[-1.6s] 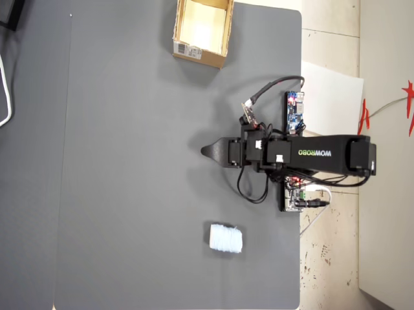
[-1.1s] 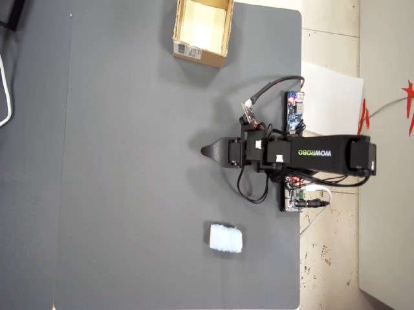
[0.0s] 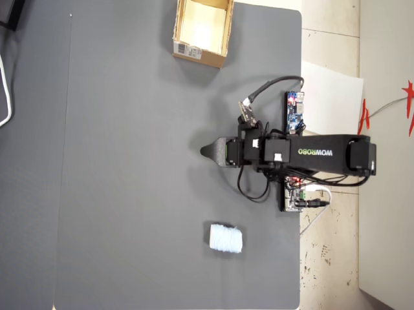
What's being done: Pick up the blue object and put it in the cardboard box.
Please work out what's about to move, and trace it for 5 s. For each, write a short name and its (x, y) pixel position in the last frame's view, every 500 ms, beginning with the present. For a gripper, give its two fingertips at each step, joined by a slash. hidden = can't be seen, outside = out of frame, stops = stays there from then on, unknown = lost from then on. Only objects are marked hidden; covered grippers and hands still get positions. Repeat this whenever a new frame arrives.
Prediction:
light blue yarn spool: (226, 238) (226, 238) (226, 238) (226, 238) (226, 238) (225, 239) (218, 237) (201, 215) (193, 161) (197, 92) (201, 35)
black robot gripper: (201, 151)/(203, 151) (208, 188)/(212, 178) (216, 225)/(221, 205) (222, 256)/(228, 227) (221, 261)/(225, 228) (220, 255)/(224, 228) (211, 247)/(218, 227) (187, 213)/(199, 206) (182, 147)/(192, 150) (195, 73)/(200, 83) (206, 13)/(206, 30)

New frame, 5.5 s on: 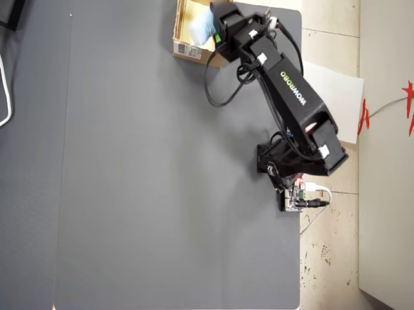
black robot gripper: (212, 8)/(210, 27) (212, 1)/(210, 27) (197, 40)/(201, 63) (190, 76)/(196, 93) (194, 105)/(199, 115) (198, 134)/(201, 138) (200, 152)/(202, 152) stops

